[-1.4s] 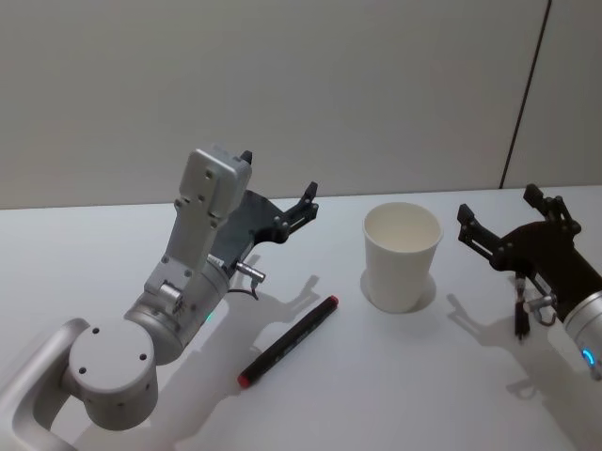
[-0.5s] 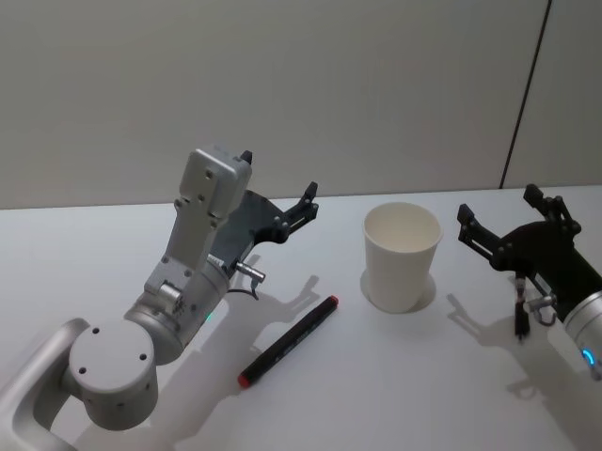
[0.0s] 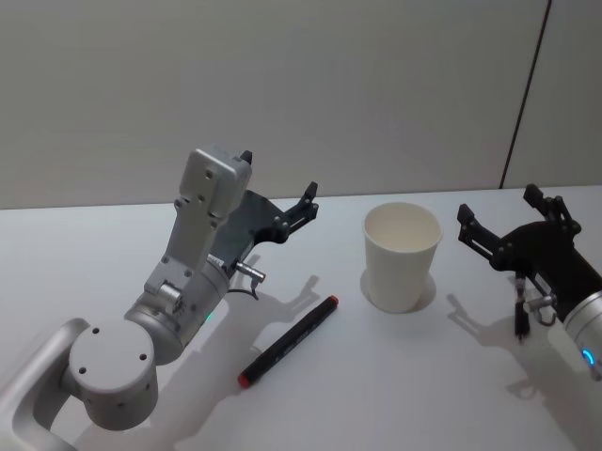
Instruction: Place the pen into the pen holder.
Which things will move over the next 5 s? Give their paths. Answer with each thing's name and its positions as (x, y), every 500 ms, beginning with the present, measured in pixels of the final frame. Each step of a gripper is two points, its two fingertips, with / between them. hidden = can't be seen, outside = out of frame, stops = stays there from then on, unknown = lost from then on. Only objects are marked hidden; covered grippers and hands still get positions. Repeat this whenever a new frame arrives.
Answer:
robot's right gripper: (463, 208)/(527, 188) (471, 217)/(535, 199) (493, 222)/(559, 211) (507, 237)/(573, 235) (510, 259)/(578, 260) (505, 261)/(574, 262) (503, 264)/(571, 266) (489, 270)/(554, 271) (489, 275)/(552, 277) (487, 278)/(550, 281) (485, 280)/(545, 282)

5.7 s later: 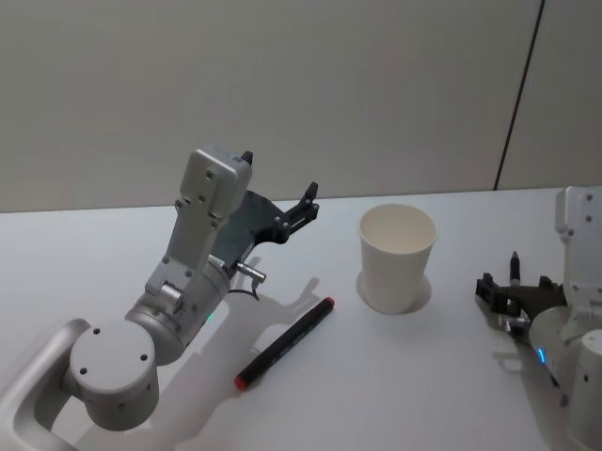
black pen with silver tip: (515, 295) (516, 294) (518, 294) (508, 288) (498, 283) (488, 277) (452, 247) (431, 216) (432, 197) (417, 193) (406, 181)
white paper cup: (397, 256) (398, 256) (402, 256) (402, 256) (402, 256) (402, 256) (398, 255) (380, 254) stops
robot's right gripper: (485, 280)/(538, 282) (482, 277)/(529, 278) (483, 276)/(523, 276) (495, 276)/(511, 276) (499, 275)/(508, 275) (483, 266)/(492, 266) (445, 242)/(453, 240) (423, 211)/(431, 208) (433, 198)/(442, 194) (418, 195)/(427, 190) (393, 188)/(402, 183)

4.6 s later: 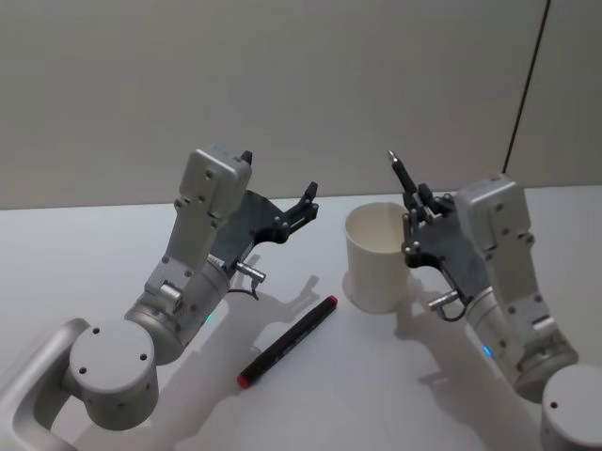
black pen with silver tip: (414, 192) (404, 178) (395, 164) (391, 156) (391, 150) (394, 141) (382, 136) (367, 139) (363, 160) (368, 189) (372, 219)
robot's right gripper: (411, 194)/(420, 189) (392, 184)/(401, 179) (390, 169)/(399, 165) (386, 161)/(395, 156) (387, 154)/(396, 150) (390, 145)/(399, 140) (379, 139)/(388, 134) (365, 141)/(374, 136) (347, 154)/(356, 149) (336, 165)/(353, 154) (320, 174)/(364, 148)

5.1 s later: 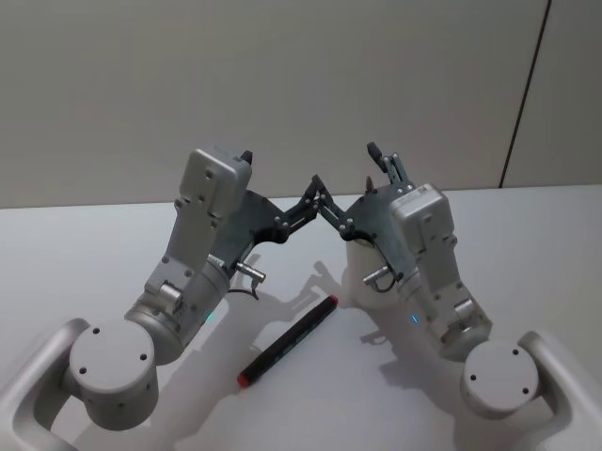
robot's left gripper: (250, 158)/(310, 189) (250, 158)/(310, 189) (250, 158)/(310, 189) (250, 158)/(310, 189) (250, 158)/(310, 189) (250, 158)/(310, 189) (250, 158)/(310, 189) (250, 159)/(310, 190) (246, 172)/(305, 203) (243, 206)/(302, 240) (253, 250)/(308, 288)
robot's right gripper: (317, 176)/(367, 147) (329, 171)/(390, 137) (371, 159)/(436, 129) (390, 158)/(457, 130) (426, 175)/(492, 151) (453, 196)/(519, 175) (463, 209)/(527, 189) stops

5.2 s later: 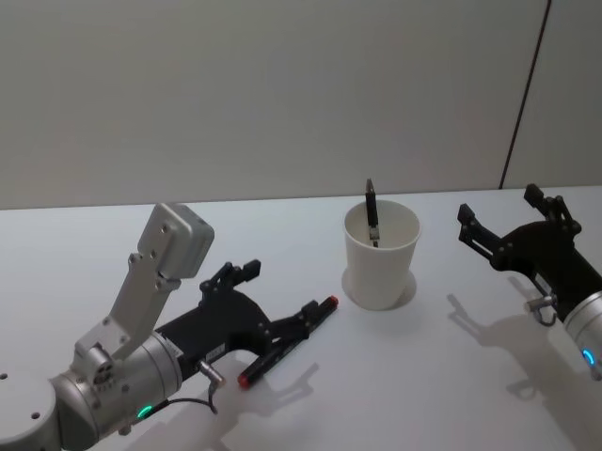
black marker with red ends: (289, 341) (289, 341) (289, 341) (289, 341) (289, 341) (289, 341) (289, 341) (289, 341) (290, 341) (296, 343) (302, 345)
robot's left gripper: (259, 268)/(312, 308) (266, 301)/(316, 343) (263, 324)/(312, 367) (259, 332)/(307, 373) (257, 336)/(306, 374) (256, 339)/(305, 376) (257, 341)/(301, 374) (262, 345)/(295, 370) (268, 348)/(297, 370) (281, 355)/(291, 363) (282, 354)/(291, 361)

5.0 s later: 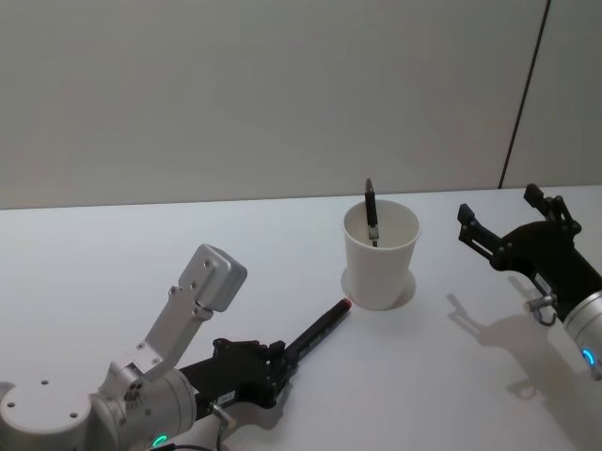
black marker with red ends: (302, 345) (293, 313) (262, 257) (258, 212) (295, 193) (333, 195) (360, 198) (376, 200) (385, 201) stops
robot's left gripper: (282, 354)/(291, 361) (275, 329)/(285, 336) (246, 278)/(257, 282) (236, 234)/(246, 239) (277, 211)/(288, 217) (313, 214)/(323, 222) (331, 219)/(342, 229) (347, 222)/(357, 233) (355, 223)/(365, 233) stops
robot's right gripper: (463, 209)/(527, 188) (463, 208)/(527, 188) (463, 208)/(527, 188) (463, 208)/(527, 188) (463, 209)/(527, 188) (463, 208)/(527, 188) (463, 208)/(527, 188) (463, 208)/(527, 188) (463, 208)/(527, 188) (467, 205)/(528, 185) (488, 212)/(544, 194)

